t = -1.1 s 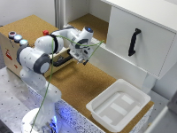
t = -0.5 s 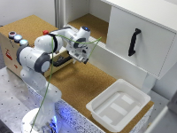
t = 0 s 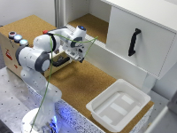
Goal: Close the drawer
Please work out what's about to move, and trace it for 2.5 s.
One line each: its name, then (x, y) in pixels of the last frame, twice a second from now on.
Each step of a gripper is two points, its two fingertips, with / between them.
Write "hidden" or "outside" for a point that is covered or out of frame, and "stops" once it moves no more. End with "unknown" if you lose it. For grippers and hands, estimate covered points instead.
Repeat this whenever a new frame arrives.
wooden drawer with black handle: (52, 56) (48, 53) (43, 50) (41, 49) (40, 48) (40, 48)
gripper: (72, 58)/(72, 58) (69, 56)/(69, 56) (63, 52)/(63, 52) (56, 49)/(56, 49) (54, 46)/(54, 46) (57, 43)/(57, 43)

